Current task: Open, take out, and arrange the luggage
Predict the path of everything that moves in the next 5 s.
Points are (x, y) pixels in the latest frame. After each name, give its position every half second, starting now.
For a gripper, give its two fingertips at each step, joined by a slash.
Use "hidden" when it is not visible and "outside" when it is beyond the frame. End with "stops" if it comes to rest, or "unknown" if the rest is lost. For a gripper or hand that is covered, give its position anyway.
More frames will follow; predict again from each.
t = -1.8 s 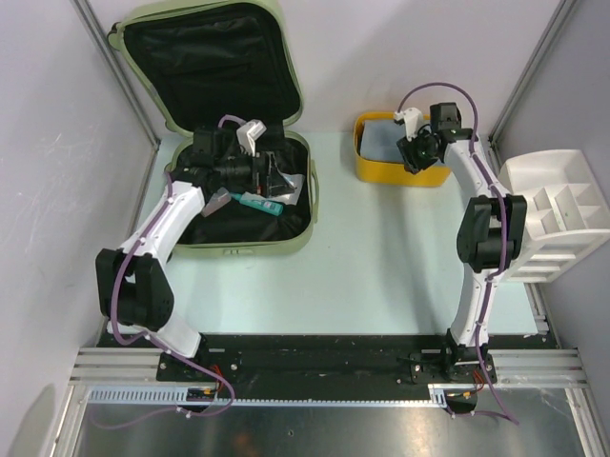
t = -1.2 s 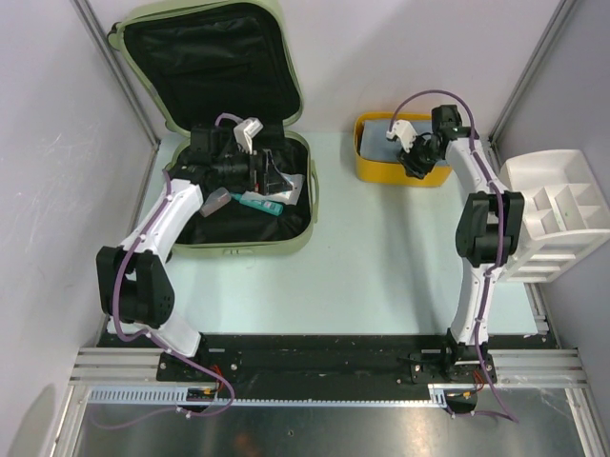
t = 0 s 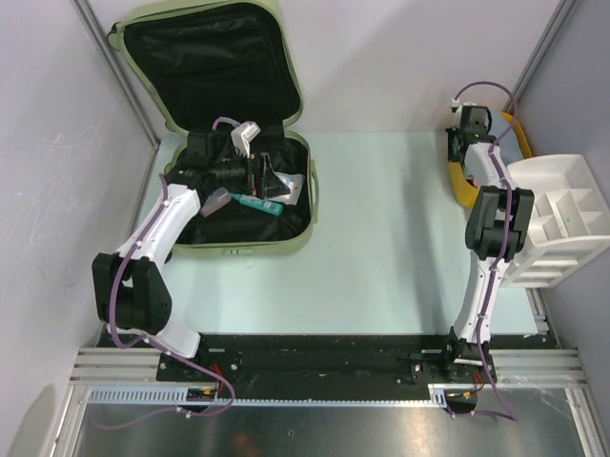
white drawer organizer: (547, 221) (547, 222) (547, 222) (547, 222) (547, 222) (543, 224) (509, 232) (440, 220) (400, 188) (394, 179) (394, 179)
robot's left gripper: (271, 183)/(289, 190) (270, 183)/(288, 189) (269, 182)/(287, 191) (268, 189)/(285, 199) (267, 192)/(284, 203) (267, 192)/(284, 203) (267, 192)/(284, 202) (259, 190)/(279, 198) (236, 181)/(258, 189) (237, 173)/(256, 188) (268, 182)/(275, 194)
robot's right gripper: (457, 157)/(457, 157) (453, 141)/(477, 139) (486, 140)/(519, 138) (482, 196)/(507, 193) (494, 177)/(517, 172) (499, 189)/(509, 187) (480, 203)/(480, 203) (398, 204)/(398, 204) (353, 172)/(353, 172) (340, 167)/(357, 151) (356, 157)/(375, 142)

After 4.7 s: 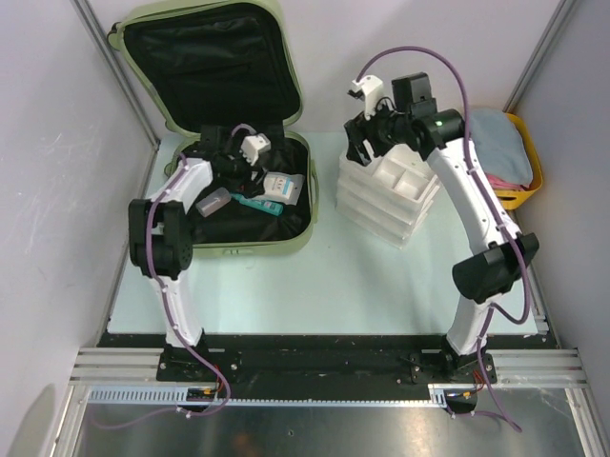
white packet with blue label: (276, 188) (277, 186) (278, 174) (295, 171) (311, 167) (328, 164) hidden hidden hidden hidden hidden
robot's left gripper: (250, 174)/(265, 192) (271, 187)/(271, 187) (268, 174)/(268, 174) (295, 205)/(295, 205) (302, 216)/(302, 217) (267, 177)/(276, 201) (266, 174)/(276, 198) (267, 178)/(277, 201) (266, 179)/(277, 202) (266, 178)/(277, 202) (257, 176)/(276, 186)
robot's right gripper: (348, 157)/(367, 140) (356, 163)/(375, 148) (338, 195)/(347, 167) (314, 229)/(304, 196) (313, 227)/(308, 218) (335, 175)/(335, 174) (378, 131)/(378, 131) (376, 125)/(377, 125) (366, 148)/(372, 142) (350, 161)/(367, 142) (361, 160)/(371, 151)

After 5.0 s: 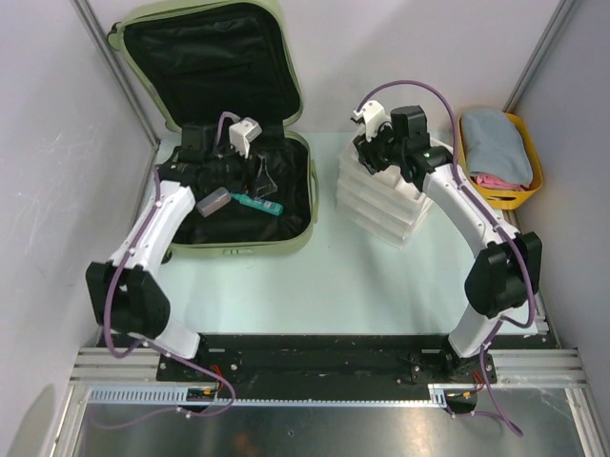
teal spray bottle: (257, 203) (257, 203) (257, 203) (258, 202) (259, 201) (260, 197) (256, 202) (256, 202) (256, 201) (254, 199) (262, 182)
robot's left gripper: (258, 175)/(276, 187) (242, 198)/(263, 188) (244, 210)/(260, 198) (250, 204)/(260, 196) (251, 204)/(264, 196) (252, 186)/(253, 185) (241, 194)/(263, 185) (240, 209)/(259, 198) (247, 202)/(254, 198) (249, 179)/(250, 179) (266, 168)/(267, 168)
robot's right gripper: (361, 160)/(371, 151) (358, 157)/(378, 139) (364, 143)/(389, 122) (367, 142)/(393, 121) (368, 141)/(394, 120) (368, 141)/(394, 120) (366, 142)/(391, 121) (366, 143)/(392, 121) (369, 143)/(395, 122) (366, 144)/(391, 123) (342, 157)/(363, 140)

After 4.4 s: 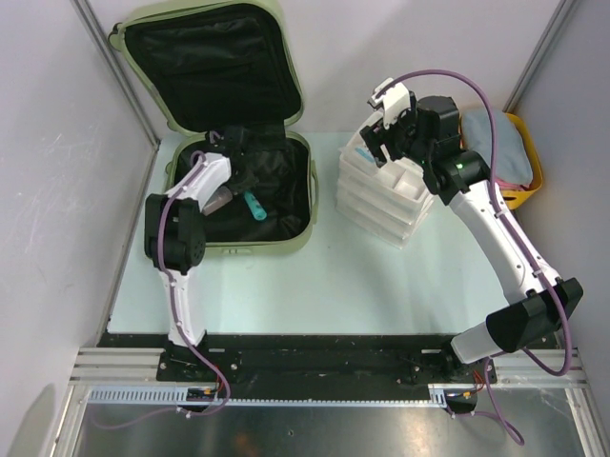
teal spray bottle: (253, 202) (260, 185) (268, 168) (273, 158) (275, 160) (279, 159) (303, 147) (381, 122) (425, 112) (422, 115) (418, 124)
robot's left gripper: (248, 193)/(249, 192) (260, 169)/(261, 168) (273, 136)/(275, 137) (278, 148)/(279, 148) (279, 147)/(280, 148) (281, 148)/(282, 149) (261, 149)/(283, 161) (224, 144)/(255, 153) (222, 155)/(252, 160) (219, 172)/(249, 175) (198, 184)/(227, 189)
robot's right gripper: (368, 143)/(393, 122) (350, 151)/(374, 132) (310, 155)/(326, 145) (284, 138)/(299, 129) (273, 144)/(283, 138) (272, 141)/(275, 139) (299, 124)/(302, 122) (406, 80)/(414, 77) (423, 100)/(431, 98) (422, 93)/(429, 91) (406, 110)/(425, 105)

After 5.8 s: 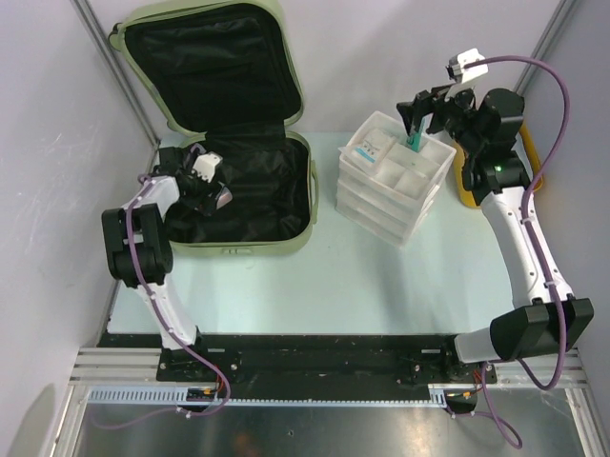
translucent pink bottle: (214, 201) (217, 199) (255, 145) (283, 144) (293, 139) (338, 133) (438, 132) (435, 144) (434, 147) (434, 149) hidden
robot's left gripper: (193, 196)/(215, 209) (206, 201)/(216, 207) (244, 148)/(253, 159) (278, 149)/(284, 163) (281, 146)/(286, 158) (280, 145)/(291, 169) (282, 153)/(294, 176) (281, 155)/(294, 179) (279, 157)/(293, 181) (279, 159)/(292, 182) (277, 163)/(290, 186)
robot's right gripper: (399, 104)/(431, 90) (371, 131)/(396, 117) (322, 138)/(343, 123) (288, 134)/(305, 112) (288, 127)/(297, 117) (331, 115)/(343, 105) (434, 115)/(452, 108) (432, 126)/(449, 121) (434, 126)/(451, 121) (429, 135)/(452, 127) (393, 147)/(416, 130)

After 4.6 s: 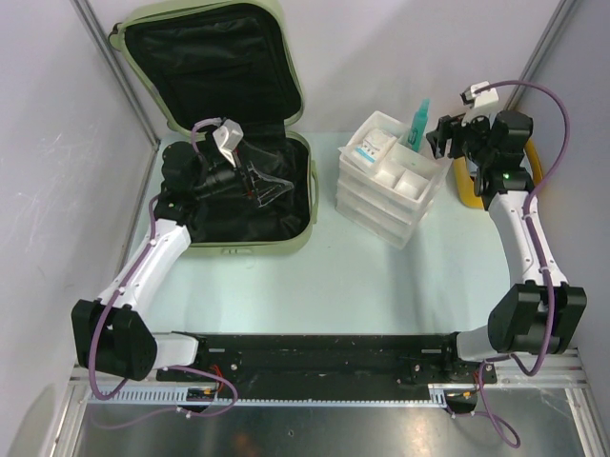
white drawer organizer: (394, 179) (394, 179) (394, 179) (394, 179) (400, 201) (453, 217) (516, 227) stops
white packet with blue label: (372, 149) (372, 149) (372, 149) (372, 149) (380, 171) (440, 180) (510, 183) stops
teal spray bottle: (417, 128) (417, 128) (417, 128) (417, 128) hidden hidden hidden hidden hidden hidden (550, 189)
translucent pink bottle: (434, 149) hidden hidden hidden hidden hidden hidden hidden hidden (567, 229) (567, 229)
robot's left gripper: (279, 159)/(292, 183) (276, 164)/(290, 187) (273, 163)/(288, 187) (273, 165)/(287, 189) (273, 165)/(287, 189) (275, 171)/(289, 192) (254, 188)/(277, 202) (235, 213)/(256, 226) (241, 219)/(249, 226) (245, 199)/(245, 199) (225, 182)/(250, 191)
robot's right gripper: (428, 134)/(453, 126) (383, 157)/(404, 139) (381, 167)/(394, 155) (391, 169)/(395, 166) (398, 191)/(398, 191) (467, 207)/(467, 207) (515, 213)/(515, 213) (493, 197)/(525, 190) (463, 165)/(499, 155) (412, 162)/(443, 149) (352, 171)/(376, 156)

